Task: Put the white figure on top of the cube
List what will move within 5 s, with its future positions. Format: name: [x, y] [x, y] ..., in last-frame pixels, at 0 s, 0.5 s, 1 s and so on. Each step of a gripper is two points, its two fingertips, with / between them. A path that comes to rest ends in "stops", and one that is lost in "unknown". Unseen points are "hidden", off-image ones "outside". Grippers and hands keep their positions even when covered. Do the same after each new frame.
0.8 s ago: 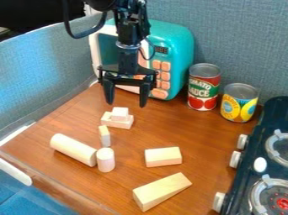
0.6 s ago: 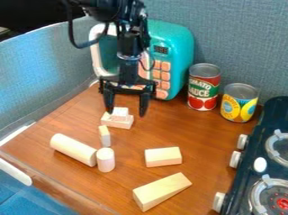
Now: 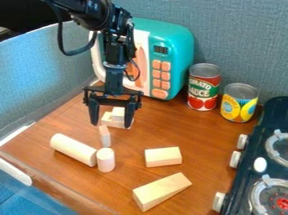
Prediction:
small white wooden block: [104, 136] [104, 136] [104, 136] [114, 119] [118, 107] [114, 103] [110, 100] [116, 98] [122, 97] [126, 96] [119, 101]
black robot gripper: [94, 125]/[127, 128] [94, 131]/[124, 133] [90, 142]/[112, 141] [104, 124]/[121, 123] [111, 111]/[125, 111] [107, 108]/[121, 107] [104, 105]/[117, 104] [109, 103]/[122, 103] [115, 102]/[128, 103] [119, 101]/[132, 102] [112, 104]/[125, 105]

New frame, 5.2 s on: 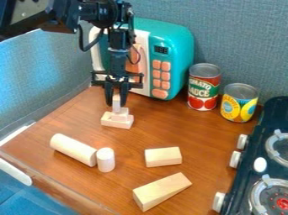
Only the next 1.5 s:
black robot gripper: [110, 106]/[123, 106] [108, 109]/[123, 110] [104, 102]/[129, 103] [105, 90]/[136, 92]

